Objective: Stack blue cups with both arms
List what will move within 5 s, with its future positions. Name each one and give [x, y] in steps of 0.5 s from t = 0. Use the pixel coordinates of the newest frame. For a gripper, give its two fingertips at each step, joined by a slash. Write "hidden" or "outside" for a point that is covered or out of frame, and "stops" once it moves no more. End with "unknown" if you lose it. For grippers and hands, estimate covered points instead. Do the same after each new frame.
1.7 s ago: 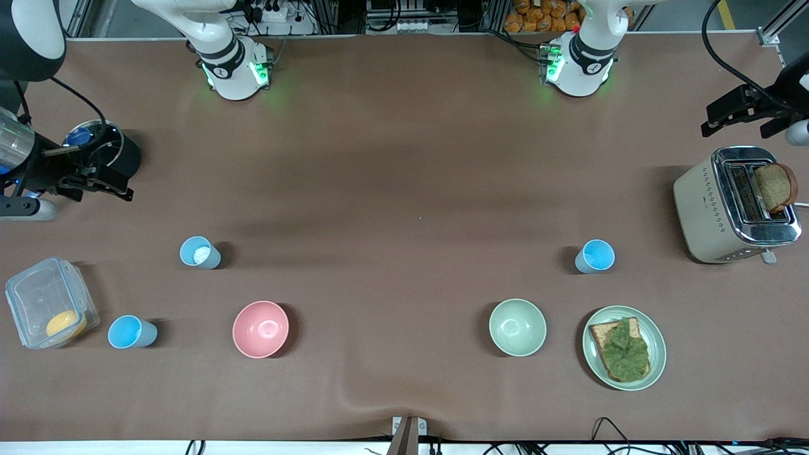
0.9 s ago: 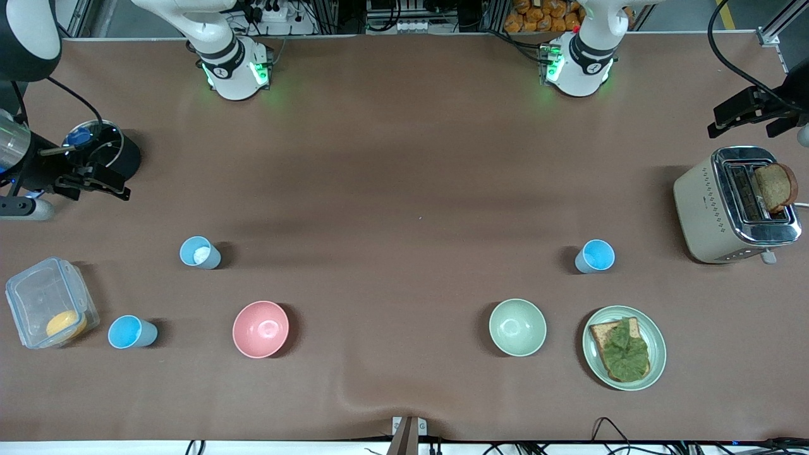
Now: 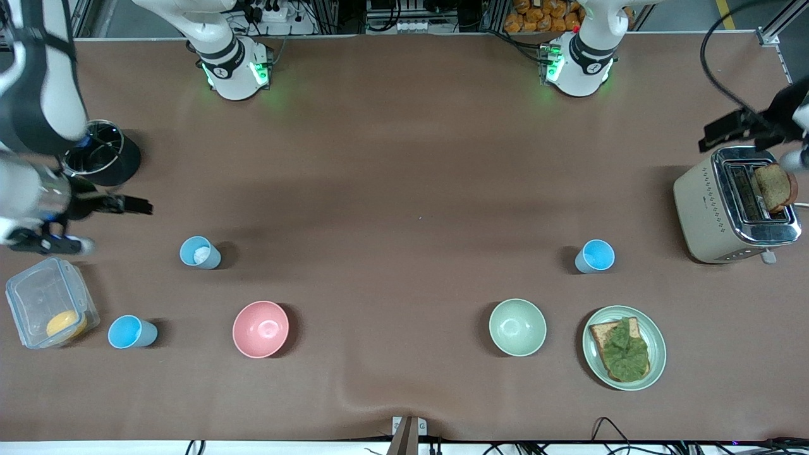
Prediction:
pale blue cup: [200, 253] [200, 253] [200, 251] [203, 245] [202, 240] [196, 240] [214, 232] [245, 220] [277, 208] [315, 199] [346, 200]
robot's left gripper: [701, 150]/[752, 148] [693, 169]/[741, 167] [698, 190]/[739, 183] [672, 205]/[710, 200] [631, 241]/[666, 237] [609, 245]/[642, 242] [600, 251]/[632, 249] [598, 254]/[611, 253] [604, 255]/[605, 255] stops
robot's right gripper: [112, 210]/[152, 212] [152, 241]/[185, 244] [169, 239]/[200, 242] [189, 238]/[195, 239] [187, 235]/[189, 235] [182, 235]/[184, 235] [172, 235]/[174, 235] [189, 233]/[191, 233] [248, 205]/[250, 205] [307, 193]/[309, 193] [330, 192]/[332, 193]

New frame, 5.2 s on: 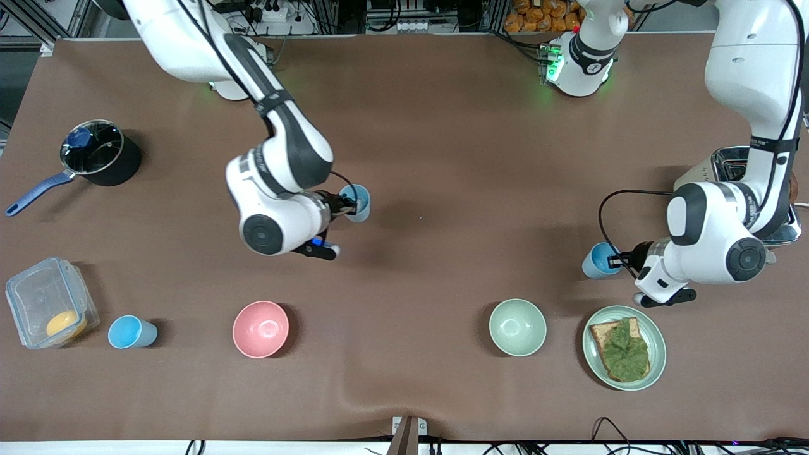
pale blue cup: [355, 202] [371, 203] [380, 205] [388, 207] [392, 211] stops
bright blue cup: [600, 260] [609, 264] [613, 262] [616, 259] [608, 250] [568, 232] [507, 218] [463, 213] [420, 208] [386, 205] [387, 207]
robot's left gripper: [611, 259]/[612, 259] [620, 262]/[621, 261] [626, 263]/[627, 263] [628, 259]/[629, 259] [622, 248]/[623, 247] [581, 230]/[582, 229] [518, 213]/[519, 213] [434, 203]/[436, 202] [396, 197]/[397, 197] [395, 196]/[396, 195] [390, 202]/[412, 189]
robot's right gripper: [343, 196]/[345, 196] [360, 196]/[362, 196] [365, 193]/[367, 193] [384, 197]/[386, 197] [381, 205]/[383, 206] [362, 210]/[388, 215] [285, 213]/[323, 226] [168, 233]/[202, 256] [79, 240]/[114, 257] [25, 229]/[64, 243] [24, 218]/[73, 225]

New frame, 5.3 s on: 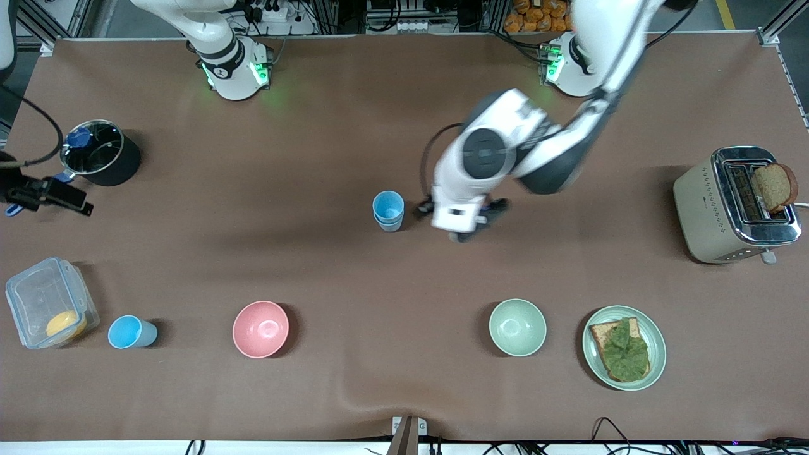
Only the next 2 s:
robot's left gripper: [425, 211]/[456, 189] [529, 228]/[564, 205] [611, 212]/[656, 197] [695, 169]/[749, 161] [690, 158]/[743, 153]
robot's right gripper: [41, 206]/[90, 210] [60, 189]/[108, 193] [59, 187]/[107, 191] [61, 183]/[110, 186] [52, 177]/[101, 181]

